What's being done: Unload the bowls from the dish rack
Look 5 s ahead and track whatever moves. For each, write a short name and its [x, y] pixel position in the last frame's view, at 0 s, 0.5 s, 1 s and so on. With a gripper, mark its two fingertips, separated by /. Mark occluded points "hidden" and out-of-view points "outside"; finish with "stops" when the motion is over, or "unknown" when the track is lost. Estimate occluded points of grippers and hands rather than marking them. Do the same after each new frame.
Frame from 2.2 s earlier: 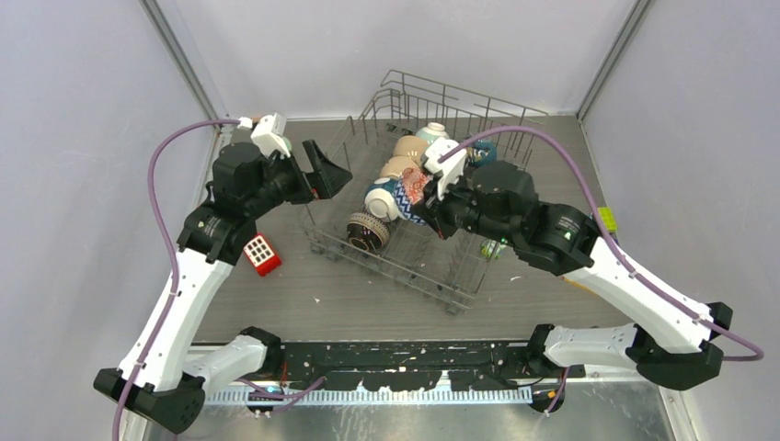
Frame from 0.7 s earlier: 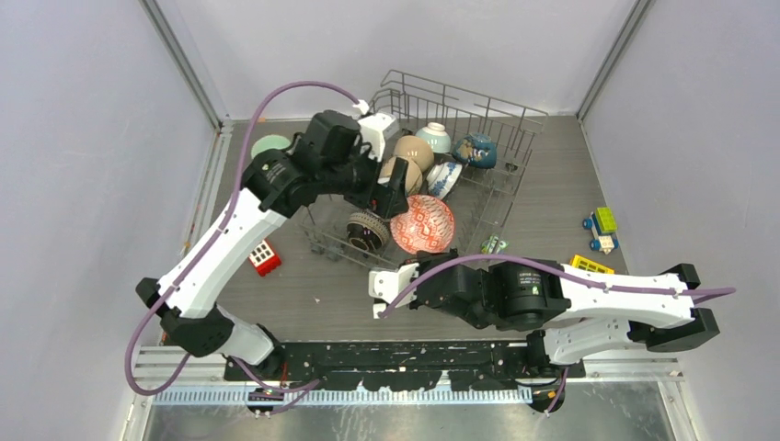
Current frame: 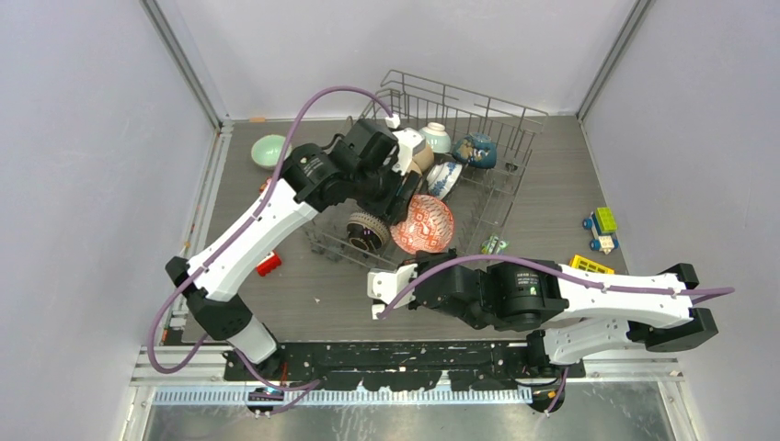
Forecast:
red patterned bowl: [423, 225] [422, 224] [420, 225] [419, 223] [386, 197] [311, 186] [254, 186] [245, 192] [241, 199] stops
robot's left gripper: [386, 204]/[406, 217] [395, 198]/[410, 207] [403, 206]/[407, 209] [401, 209]/[402, 210] [380, 189]/[382, 190] [269, 184]/[270, 184] [225, 208]/[226, 207] [232, 216]/[232, 215] [226, 225]/[226, 224] [232, 226]/[232, 225] [233, 223]/[233, 222]
robot's right gripper: [417, 252]/[417, 252] [417, 251]/[417, 251] [416, 252]/[416, 252] [417, 262]/[418, 244] [380, 275]/[397, 223] [410, 178]/[457, 157] [464, 185]/[505, 182] [467, 213]/[505, 208] [462, 226]/[497, 220] stops

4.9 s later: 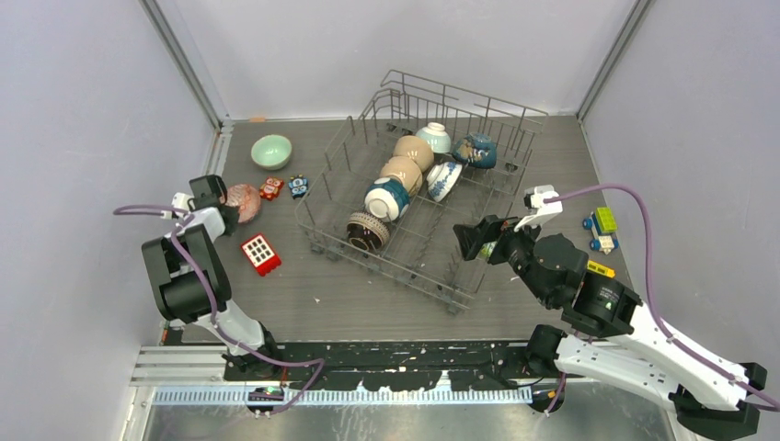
robot's left gripper: [232, 224]/[233, 223] [234, 224]/[236, 218] [227, 221]/[234, 202] [248, 195]/[267, 167] [268, 205]/[296, 190] [271, 212]/[299, 199] [269, 215]/[297, 202] [270, 218]/[298, 205] [274, 219]/[301, 206] stops
robot's right gripper: [455, 225]/[491, 219] [457, 225]/[494, 219] [458, 224]/[495, 219] [447, 204]/[487, 199] [449, 176]/[485, 184] [456, 164]/[477, 181] [456, 159]/[470, 174] [453, 160]/[465, 174] [453, 166]/[463, 178] [452, 172]/[458, 179] [449, 173]/[455, 180]

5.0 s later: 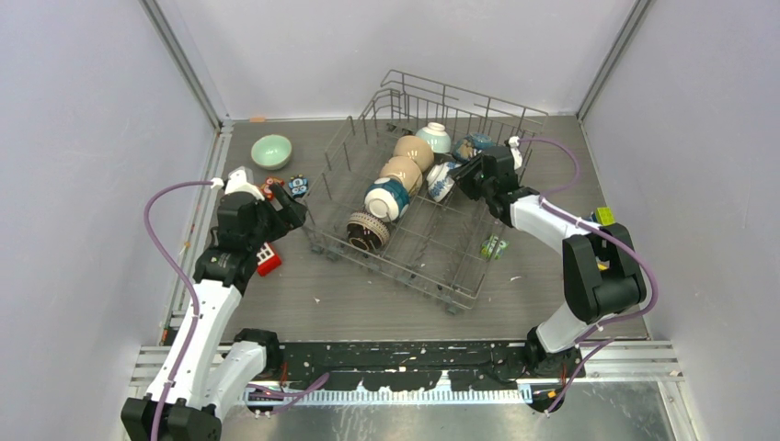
blue and white floral bowl: [444, 180] [443, 180] [439, 179] [437, 178] [437, 180] [438, 182] [435, 178] [429, 168] [427, 166] [431, 172] [433, 178]
robot's right gripper: [449, 173]/[455, 180] [449, 174]/[453, 179] [443, 171]/[445, 173] [441, 171]/[441, 171] [444, 173]/[444, 173] [446, 175]/[446, 175] [446, 177]/[446, 177] [441, 160]/[441, 160] [439, 154]/[439, 154] [440, 161]/[440, 161] [441, 170]/[441, 170]

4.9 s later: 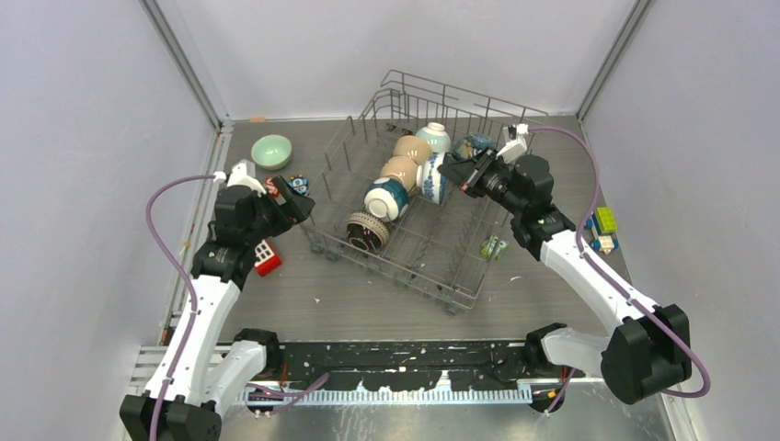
blue and white floral bowl: [433, 177] [434, 184] [429, 185] [431, 197] [431, 200] [431, 202] [429, 202] [424, 203] stops
robot's left gripper: [286, 214]/[312, 201] [300, 210]/[325, 197] [302, 221]/[326, 208] [301, 225]/[326, 212] [301, 229]/[326, 215] stops
robot's right gripper: [441, 168]/[441, 168] [441, 175]/[441, 175] [438, 175]/[438, 175] [441, 185]/[441, 185] [441, 188]/[441, 188] [441, 190]/[441, 190] [438, 189]/[441, 192] [435, 189]/[441, 196] [416, 188]/[432, 196] [413, 197]/[431, 202] [412, 198]/[422, 201]

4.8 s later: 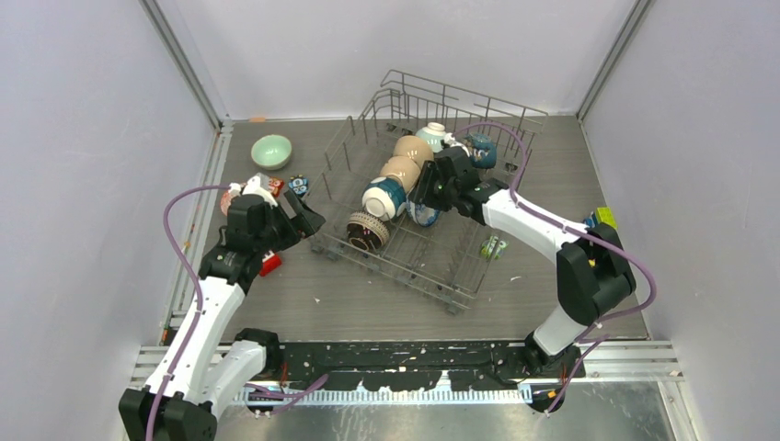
blue and white floral bowl: [423, 203] [423, 203] [423, 202] [425, 191] [406, 178] [371, 201] [387, 252] [403, 280] [409, 299] [411, 311] [407, 316]
robot's left gripper: [297, 232]/[323, 219] [297, 233]/[322, 220] [296, 233]/[321, 220] [295, 235]/[321, 221] [296, 222]/[321, 209] [310, 202]/[331, 194] [312, 174]/[326, 164] [330, 207]/[360, 204] [313, 227]/[354, 239] [361, 254]/[393, 289] [371, 262]/[398, 298]
robot's right gripper: [411, 197]/[425, 201] [413, 196]/[416, 197] [417, 199]/[418, 200] [422, 190]/[424, 190] [405, 175]/[405, 175] [367, 219]/[367, 218] [389, 278]/[389, 276] [405, 309]/[405, 307] [414, 326]/[414, 324] [420, 335]/[419, 333] [419, 337]/[418, 335]

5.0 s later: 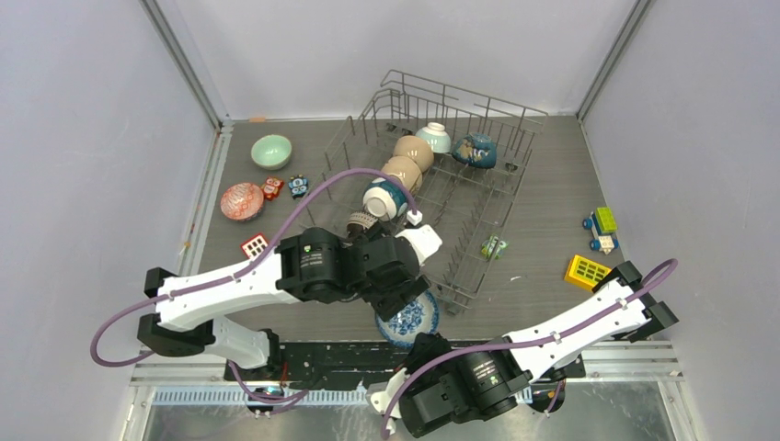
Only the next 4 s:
blue and white floral bowl: [407, 317] [407, 317] [406, 318] [404, 313] [371, 267] [345, 232] [347, 230] [351, 231] [354, 232]
robot's left gripper: [372, 263]/[398, 299] [383, 285]/[398, 308] [392, 295]/[393, 296] [388, 293]/[389, 294] [351, 245]/[353, 245] [317, 229]/[319, 229] [321, 232]/[322, 231] [326, 235]/[328, 234] [328, 235]/[330, 235]
robot's right gripper: [419, 337]/[418, 335] [418, 335]/[418, 333] [419, 338]/[418, 336] [421, 345]/[409, 323] [384, 357]/[382, 310] [377, 203]/[414, 186] [364, 203]/[390, 196] [368, 209]/[387, 203] [373, 218]/[381, 215]

